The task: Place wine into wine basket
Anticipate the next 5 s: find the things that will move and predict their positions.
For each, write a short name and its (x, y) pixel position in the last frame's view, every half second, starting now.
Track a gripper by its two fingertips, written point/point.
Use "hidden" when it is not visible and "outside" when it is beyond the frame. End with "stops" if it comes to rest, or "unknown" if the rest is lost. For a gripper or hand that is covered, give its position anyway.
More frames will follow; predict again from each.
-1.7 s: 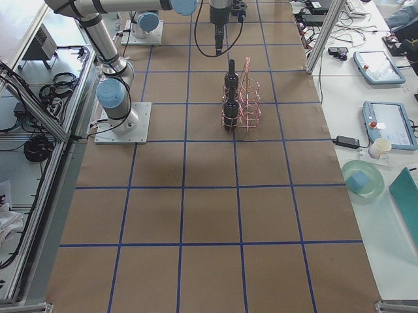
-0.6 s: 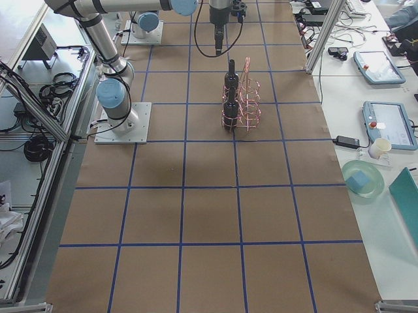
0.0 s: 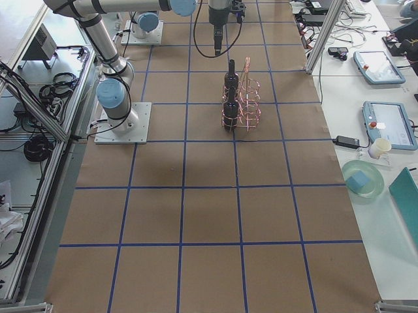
dark wine bottle: (238, 7) (238, 7) (237, 8) (233, 12) (225, 20) (213, 30) (204, 37) (201, 40) stops
robot's left gripper: outside outside outside outside outside/(226, 3) (212, 12)/(212, 15) (204, 23)/(203, 26) (201, 26)/(200, 29) (202, 24)/(201, 29) (209, 10)/(209, 19) outside
robot's right gripper: (218, 43)/(217, 57) (218, 43)/(217, 57) (218, 43)/(217, 57) (218, 43)/(217, 56) (214, 44)/(213, 58) (213, 44)/(212, 58) (213, 44)/(212, 58) (214, 44)/(213, 58) (215, 44)/(214, 57) (215, 42)/(214, 56) (210, 30)/(208, 43)

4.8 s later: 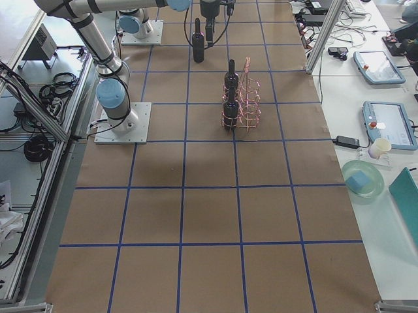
dark wine bottle: (198, 42) (198, 42) (198, 42) (198, 42) (198, 42) (198, 42) (198, 42) (198, 42) (200, 43) (203, 44) (205, 46)
robot's left gripper: outside/(223, 1) outside outside outside stops
robot's right gripper: (212, 35)/(210, 48) (209, 21)/(206, 33) (206, 15)/(203, 26) (204, 17)/(200, 28) (202, 21)/(199, 31) (201, 22)/(198, 31) (199, 24)/(197, 32) (198, 25)/(197, 30) (198, 23)/(197, 27) (201, 21)/(200, 25) (205, 28)/(203, 32)

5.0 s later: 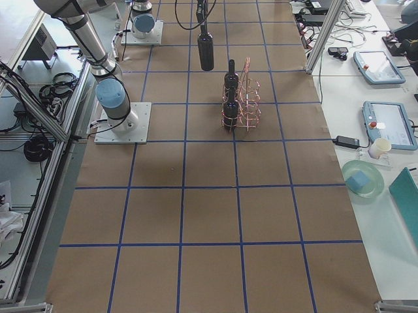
dark wine bottle: (205, 46) (215, 54) (224, 63) (228, 69) (231, 74) (234, 78) (234, 79) (233, 81) (233, 83) (232, 86) (231, 88)
robot's right gripper: (205, 28)/(203, 32) (211, 41)/(209, 46) (222, 47)/(220, 52) (231, 51)/(229, 56) (234, 56)/(232, 61) (236, 60)/(234, 65) (237, 63)/(235, 68) (236, 65)/(234, 70) (233, 68)/(231, 72) (234, 70)/(232, 75) (232, 73)/(230, 78)

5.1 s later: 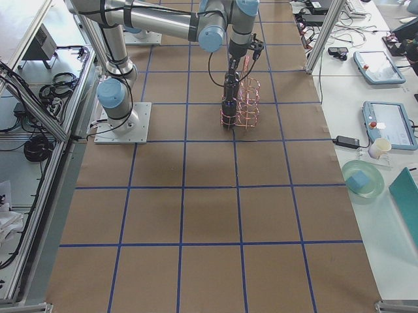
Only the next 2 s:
robot's right gripper: (232, 74)/(230, 79) (231, 75)/(229, 80) (231, 76)/(229, 80) (235, 69)/(230, 81) (235, 52)/(231, 65)

